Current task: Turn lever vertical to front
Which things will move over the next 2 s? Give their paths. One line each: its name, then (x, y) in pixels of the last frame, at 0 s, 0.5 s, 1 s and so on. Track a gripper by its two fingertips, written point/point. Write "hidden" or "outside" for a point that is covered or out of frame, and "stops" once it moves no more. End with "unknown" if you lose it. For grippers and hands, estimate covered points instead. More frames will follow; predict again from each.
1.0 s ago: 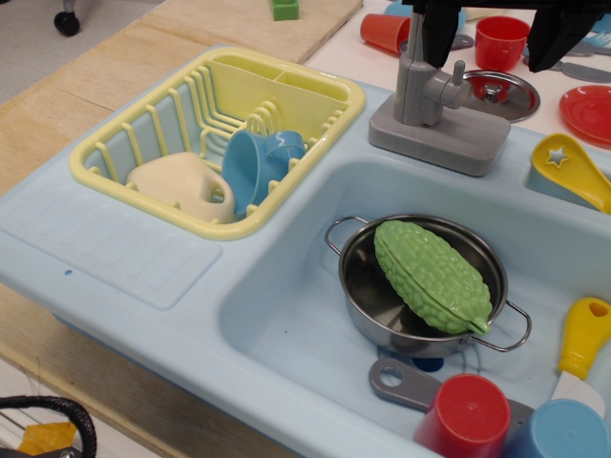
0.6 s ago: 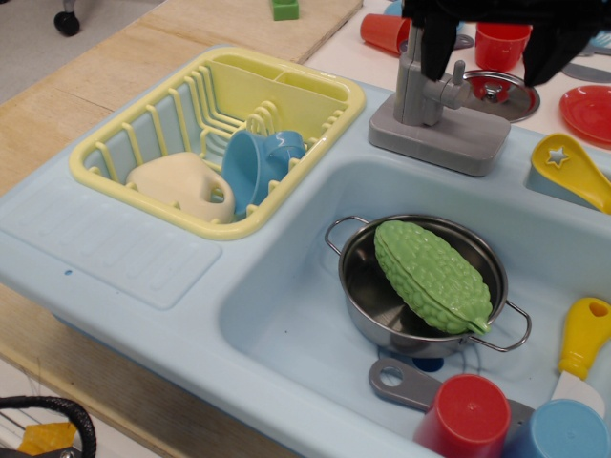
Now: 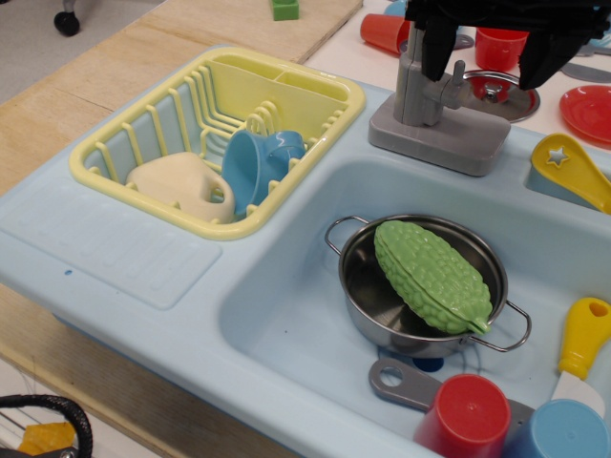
black robot gripper: (432, 80)/(526, 89) (444, 81)/(497, 86) (450, 83)/(469, 85) (426, 124)/(445, 125) (402, 166)/(421, 165)

